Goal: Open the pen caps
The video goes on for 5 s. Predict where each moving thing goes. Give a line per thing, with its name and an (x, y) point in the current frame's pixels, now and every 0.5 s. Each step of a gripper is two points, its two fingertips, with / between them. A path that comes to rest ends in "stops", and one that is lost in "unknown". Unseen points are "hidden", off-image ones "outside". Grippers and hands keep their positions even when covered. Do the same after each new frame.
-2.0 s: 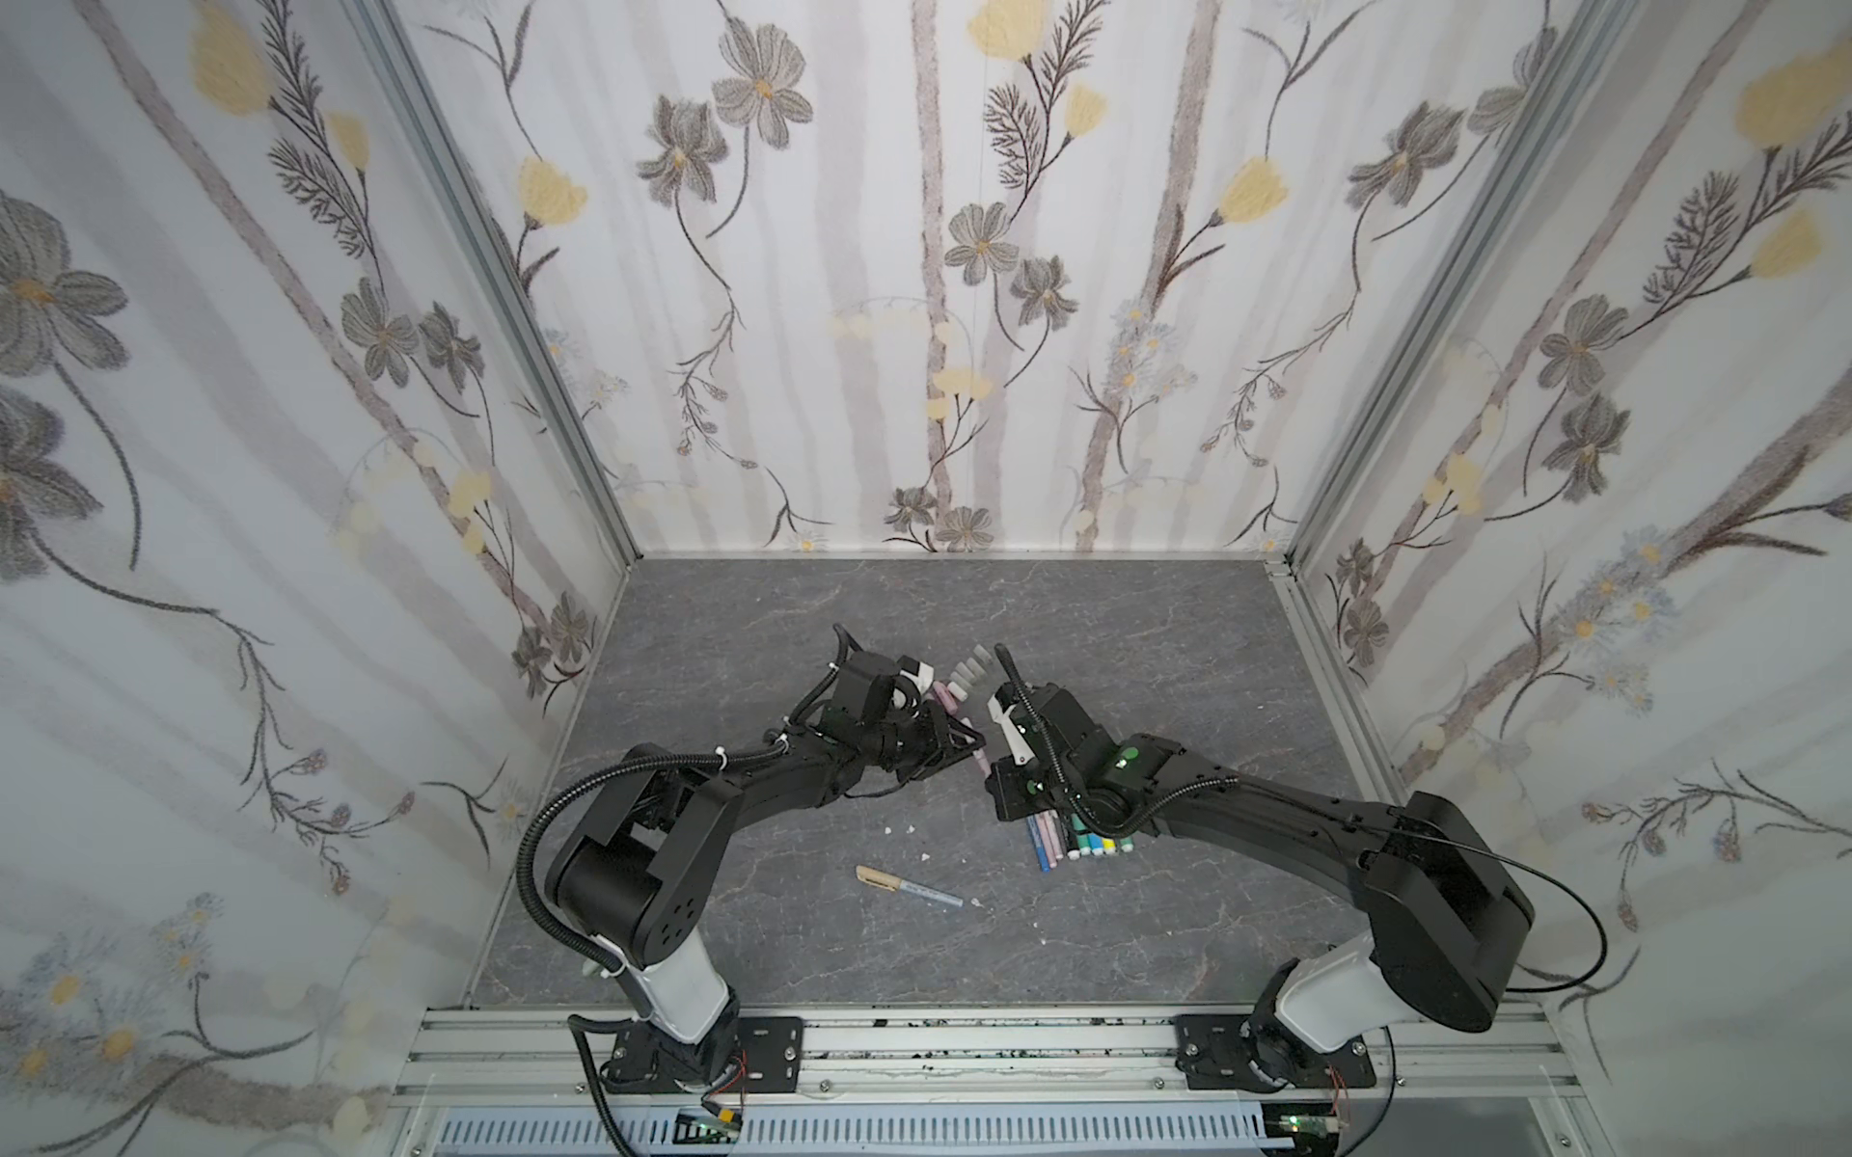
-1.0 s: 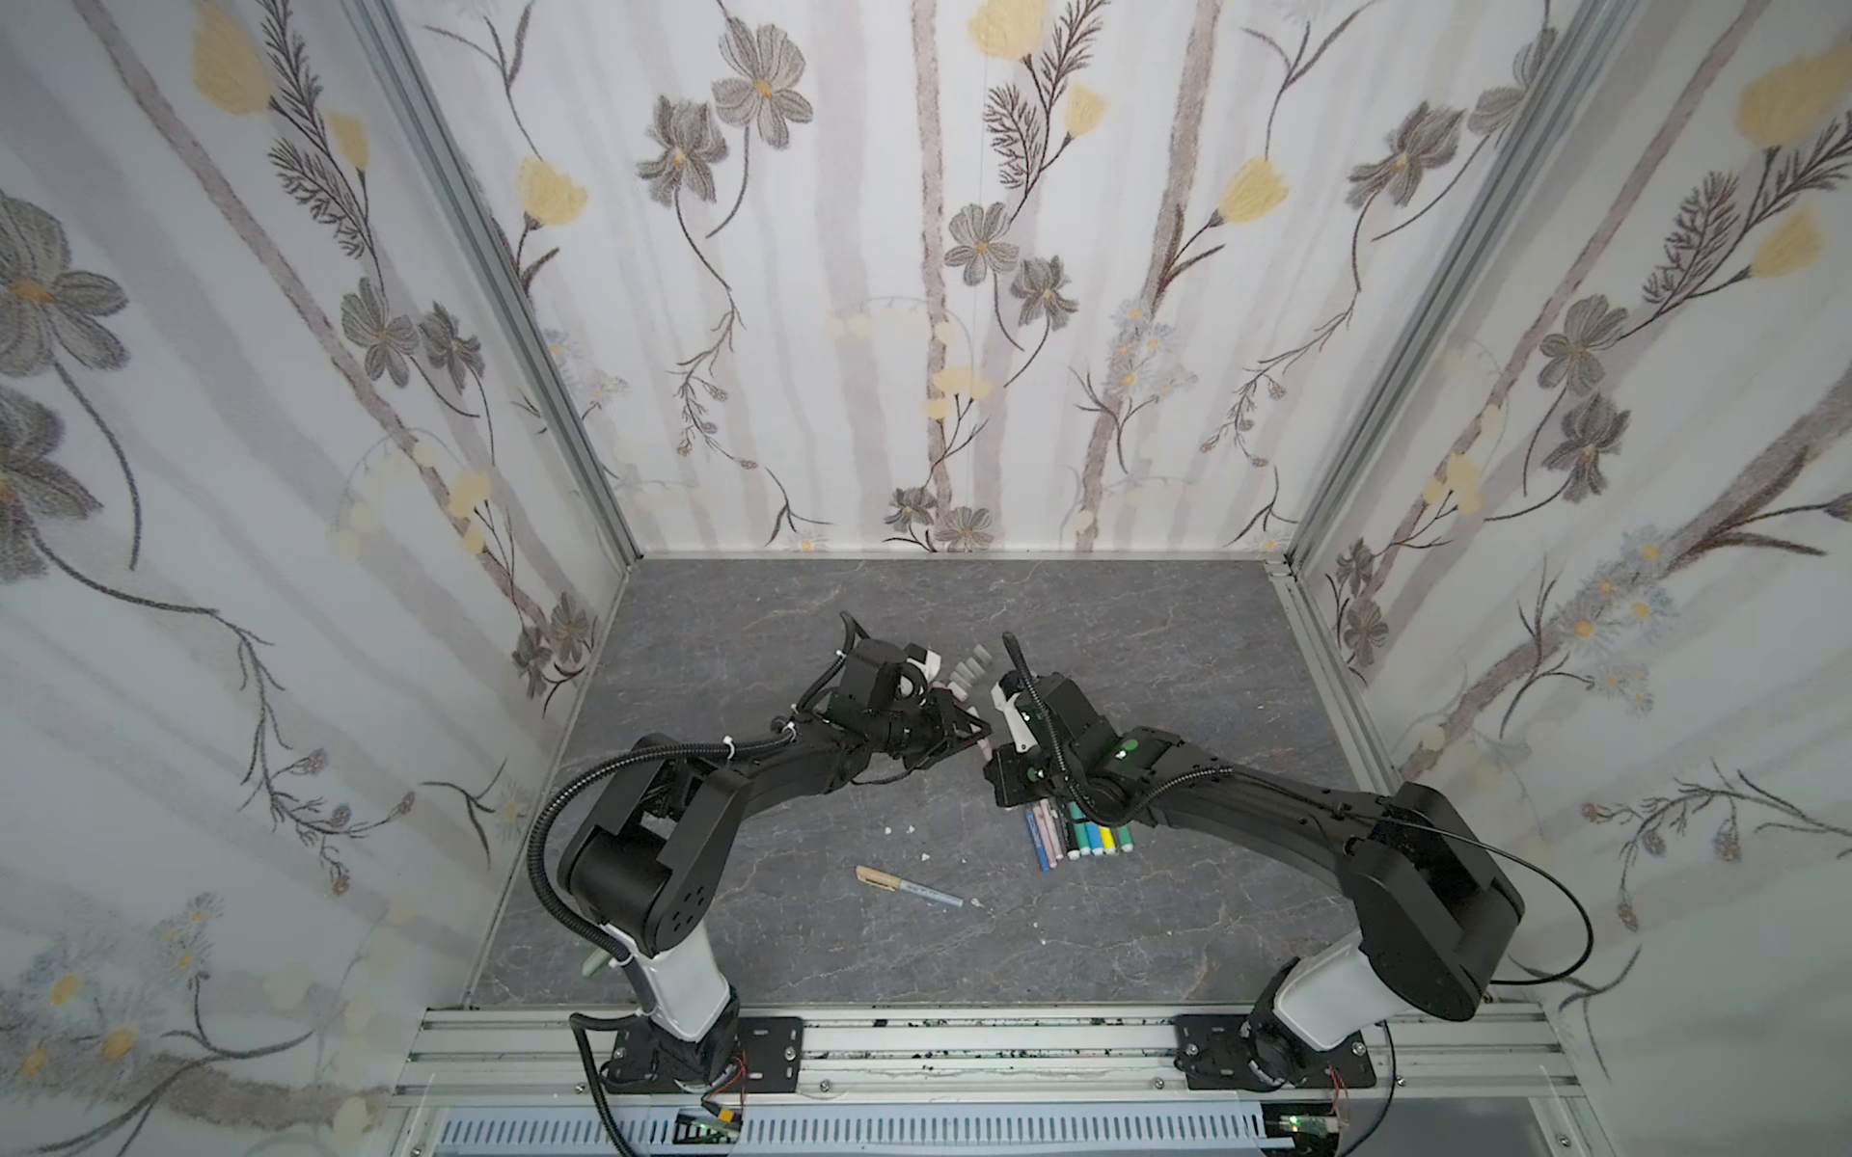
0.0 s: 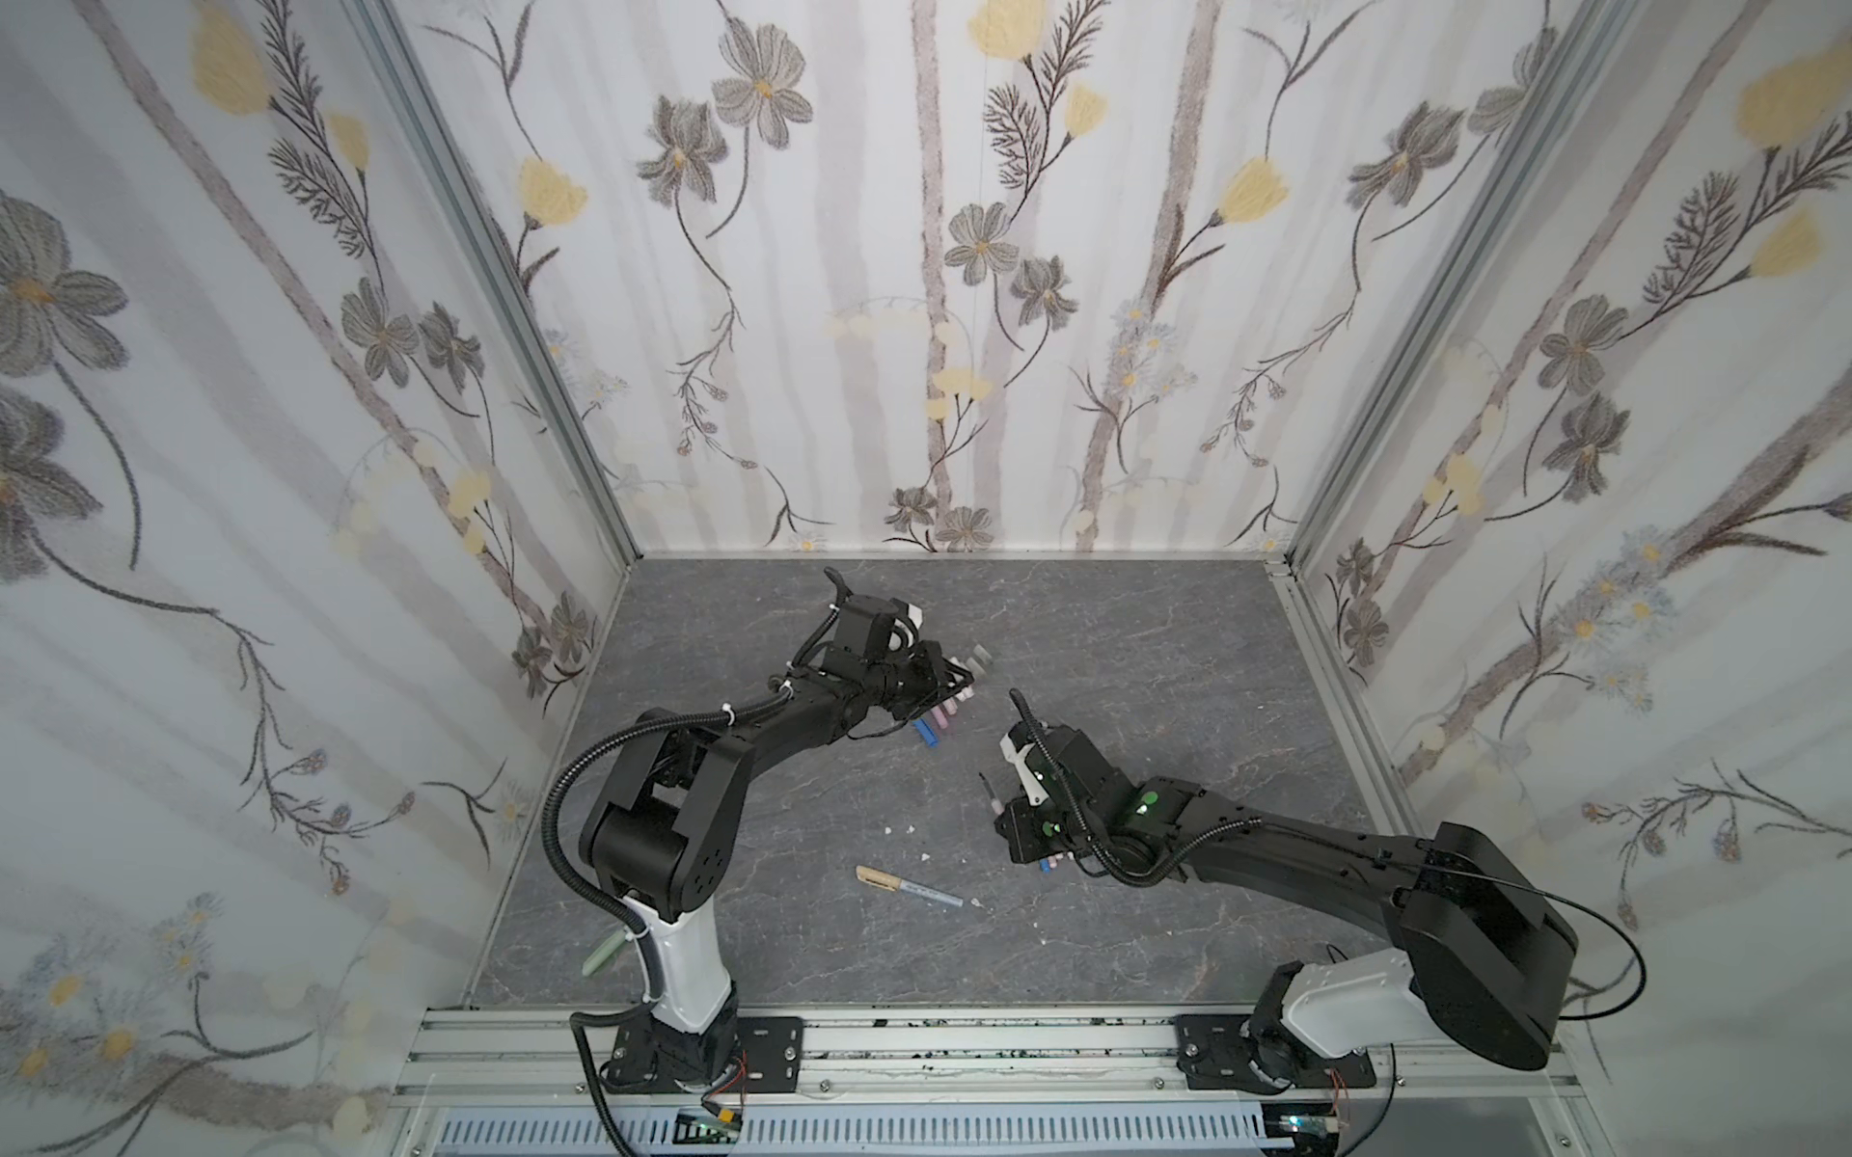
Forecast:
pink pen cap: (964, 686) (900, 715) (892, 741) (902, 756) (909, 751) (916, 738) stops
left gripper: (972, 677)/(967, 688) (908, 706)/(900, 718) (901, 734)/(892, 743) (911, 749)/(902, 759) (918, 743)/(909, 755) (926, 732)/(917, 743) (931, 725)/(920, 740) (932, 723)/(920, 740) (918, 718)/(907, 735) (868, 699)/(856, 718) (799, 691)/(786, 711)
right gripper: (995, 824)/(1010, 819) (998, 831)/(1014, 828) (1003, 836)/(1020, 833) (1007, 839)/(1027, 835) (1007, 833)/(1030, 827) (1008, 824)/(1032, 819) (1010, 824)/(1033, 819) (1010, 824)/(1033, 819) (1000, 824)/(1023, 817) (968, 833)/(990, 821) (914, 867)/(932, 848)

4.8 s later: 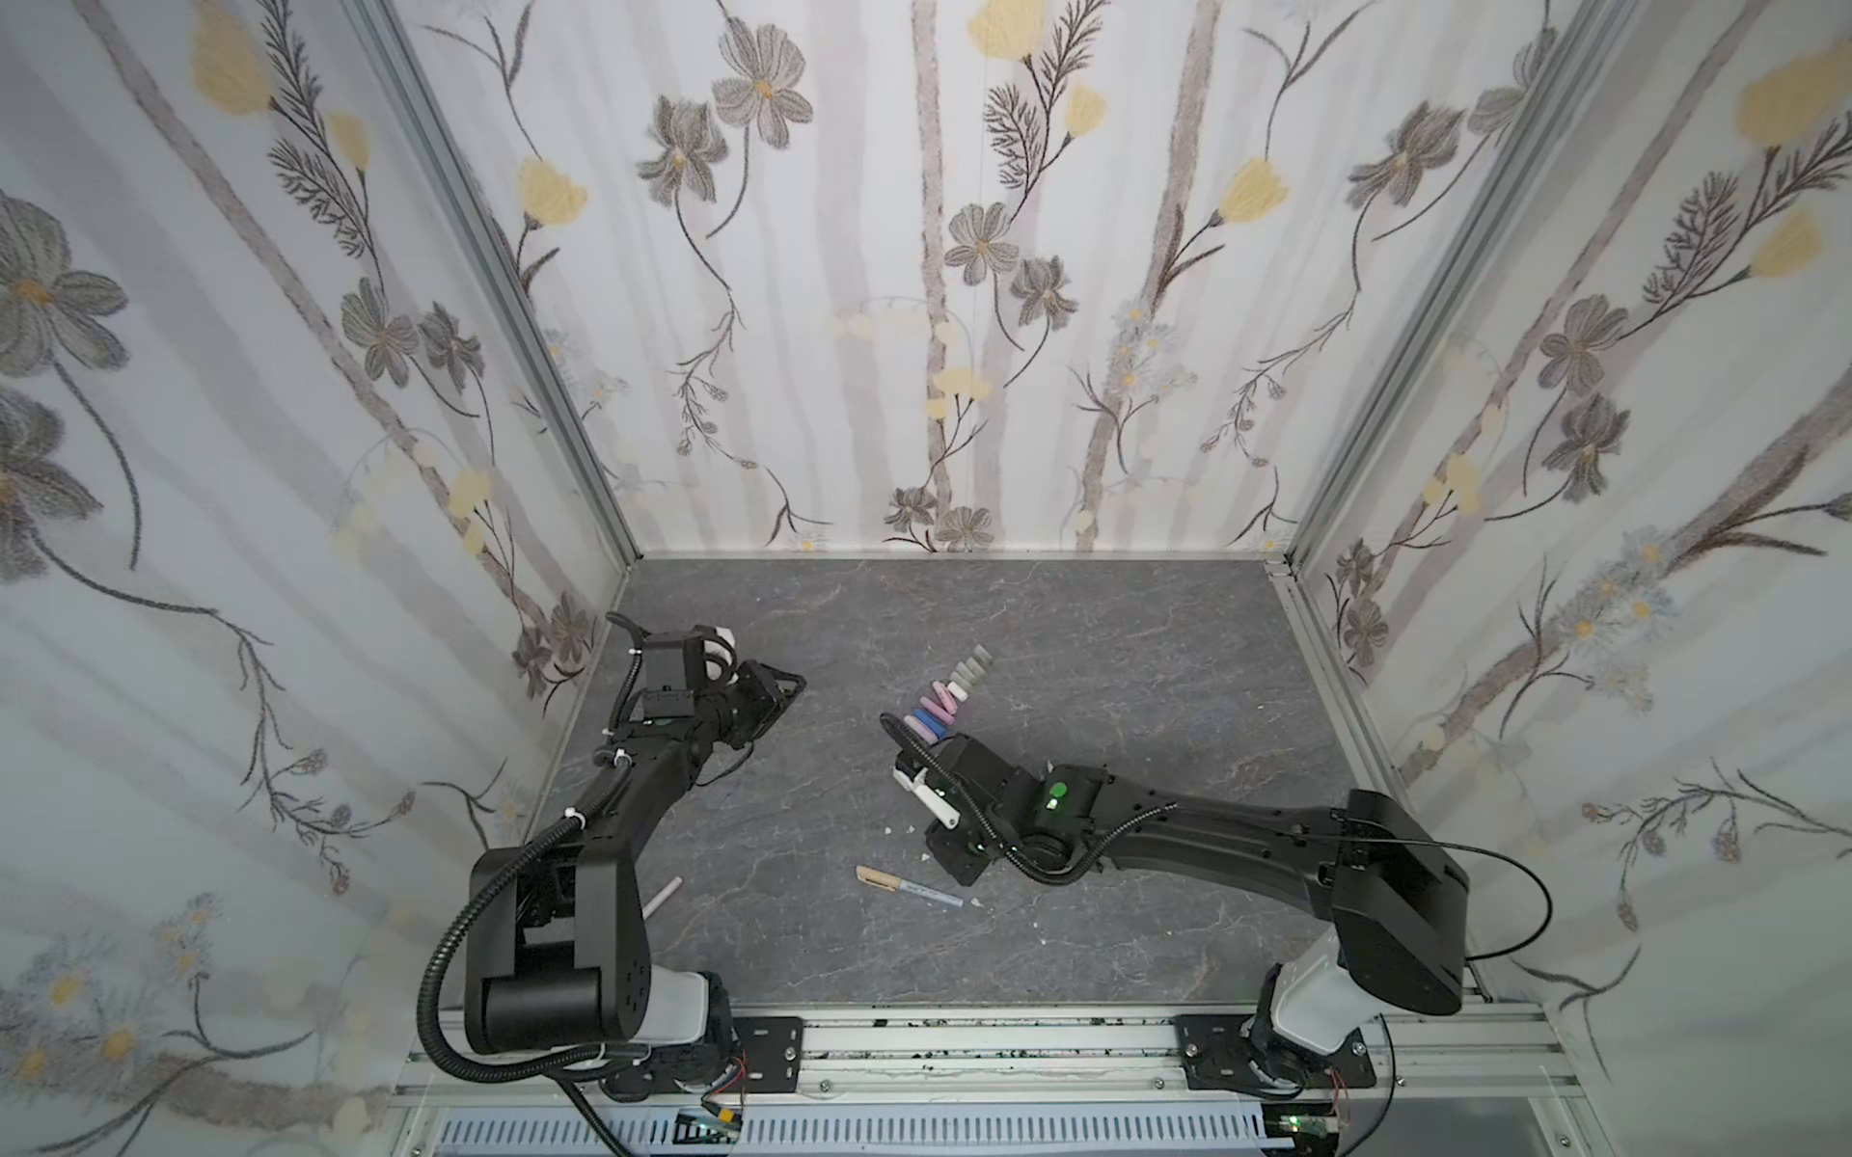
tan pen cap: (877, 876) (877, 876) (877, 876) (883, 865) (930, 783) (974, 727) (982, 720) (981, 722) (981, 720) (981, 720) (967, 714)
grey-blue pen body: (923, 891) (923, 891) hidden hidden (960, 814) (996, 768) (1003, 762) (1001, 762) (1001, 761) (1001, 761) (1000, 780)
left gripper: (805, 677)/(793, 697) (790, 712)/(776, 732) (793, 717)/(778, 738) (803, 712)/(791, 731) (860, 701)/(848, 719) (942, 709)/(932, 728) (978, 714)/(968, 732) (991, 716)/(982, 731) (991, 717)/(985, 728) (992, 716)/(987, 726) (975, 707)/(969, 718)
right gripper: (929, 848)/(949, 830) (891, 897)/(906, 874) (894, 900)/(906, 879) (902, 888)/(911, 874) (951, 819)/(964, 808) (988, 771)/(1002, 764) (993, 765)/(1007, 759) (990, 765)/(1004, 760) (989, 765)/(1004, 758) (987, 767)/(1004, 759) (988, 788)/(1005, 782)

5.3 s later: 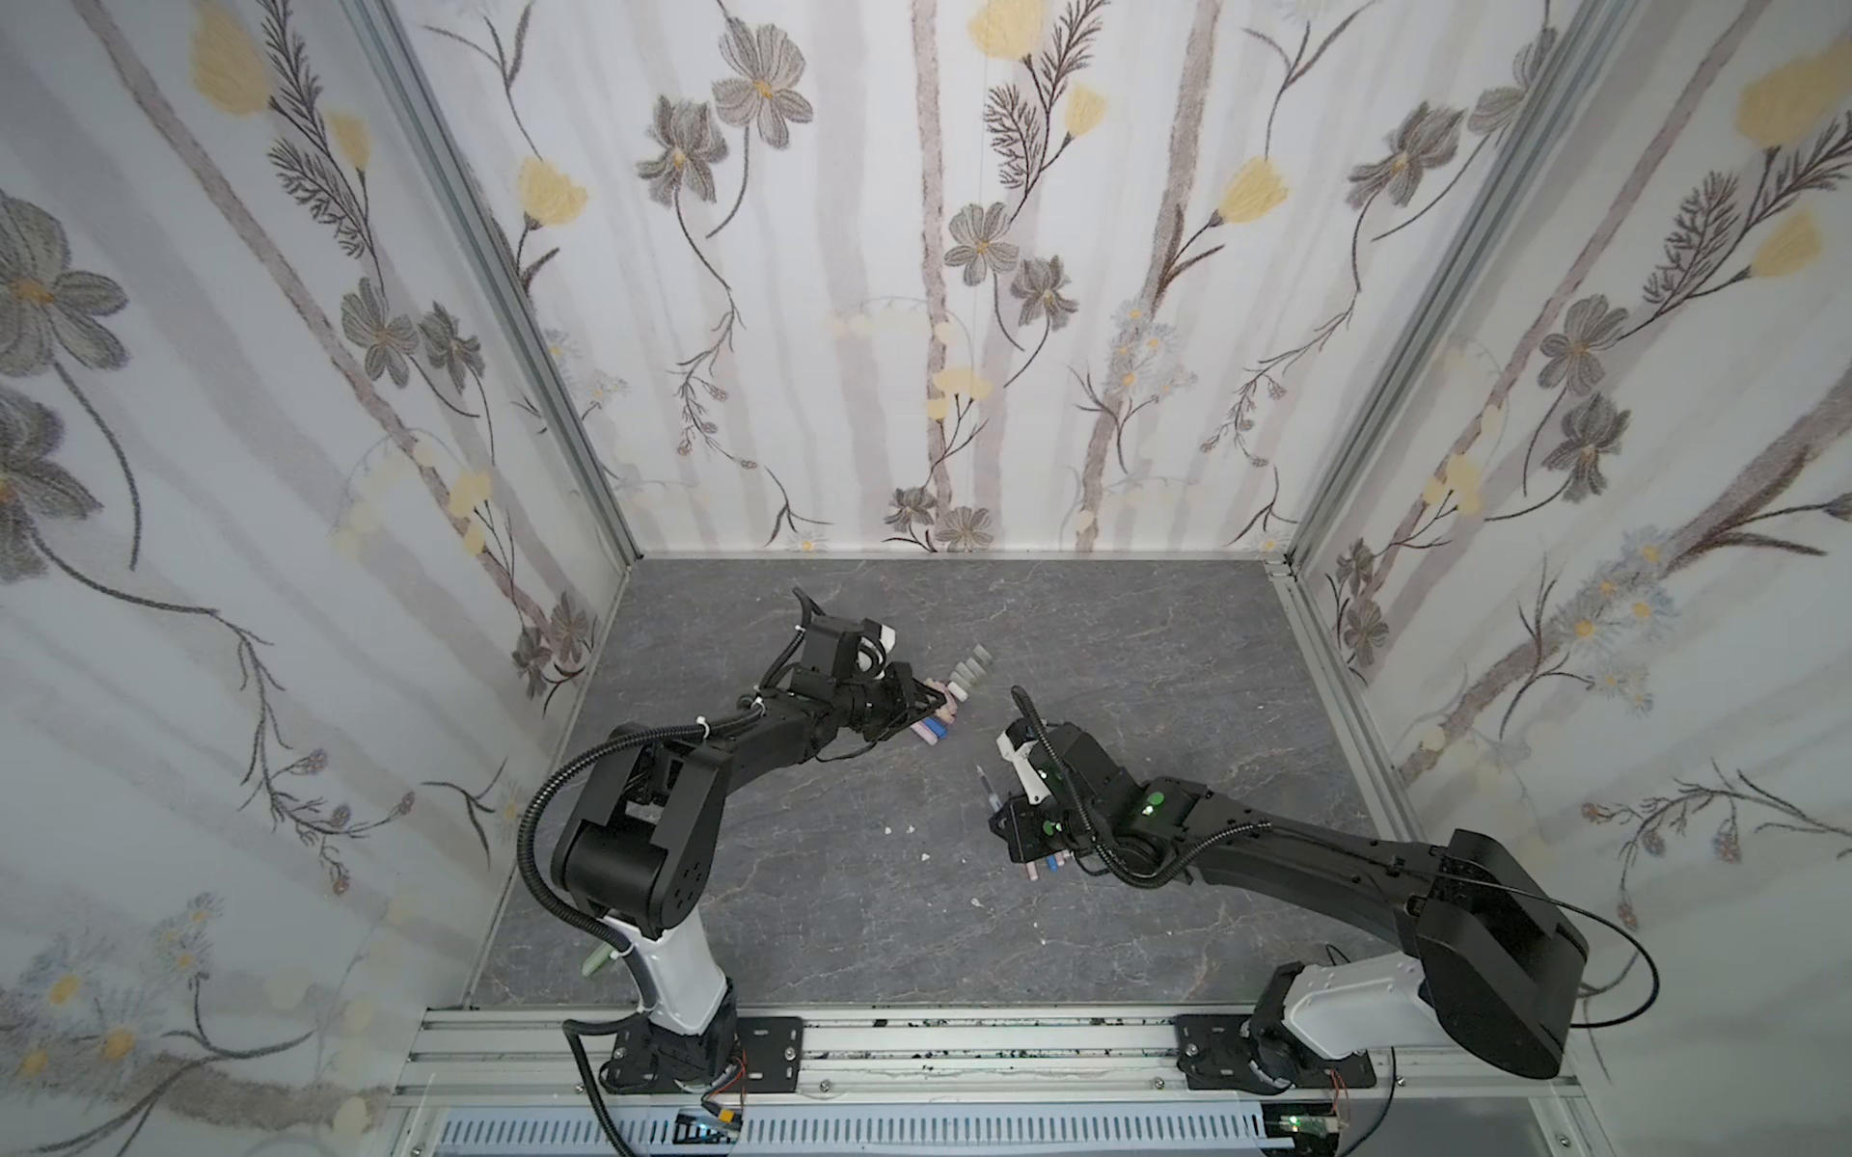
tan pen cap: (943, 703) (880, 731) (880, 764) (886, 764) (889, 764) (903, 762) (909, 743) stops
left gripper: (946, 694)/(940, 706) (888, 723)/(880, 734) (889, 755)/(880, 767) (894, 755)/(886, 767) (898, 755)/(889, 767) (912, 754)/(903, 765) (918, 736)/(908, 749) (921, 714)/(901, 741) (842, 628)/(829, 667) (812, 646)/(810, 693) (786, 672)/(795, 725)
right gripper: (990, 824)/(1007, 819) (982, 836)/(999, 831) (990, 842)/(1008, 839) (999, 848)/(1016, 844) (1001, 846)/(1022, 840) (1007, 816)/(1030, 811) (1042, 787)/(1065, 781) (1053, 785)/(1077, 779) (1094, 708)/(1128, 702) (1129, 718)/(1160, 695) (1164, 734)/(1190, 693)

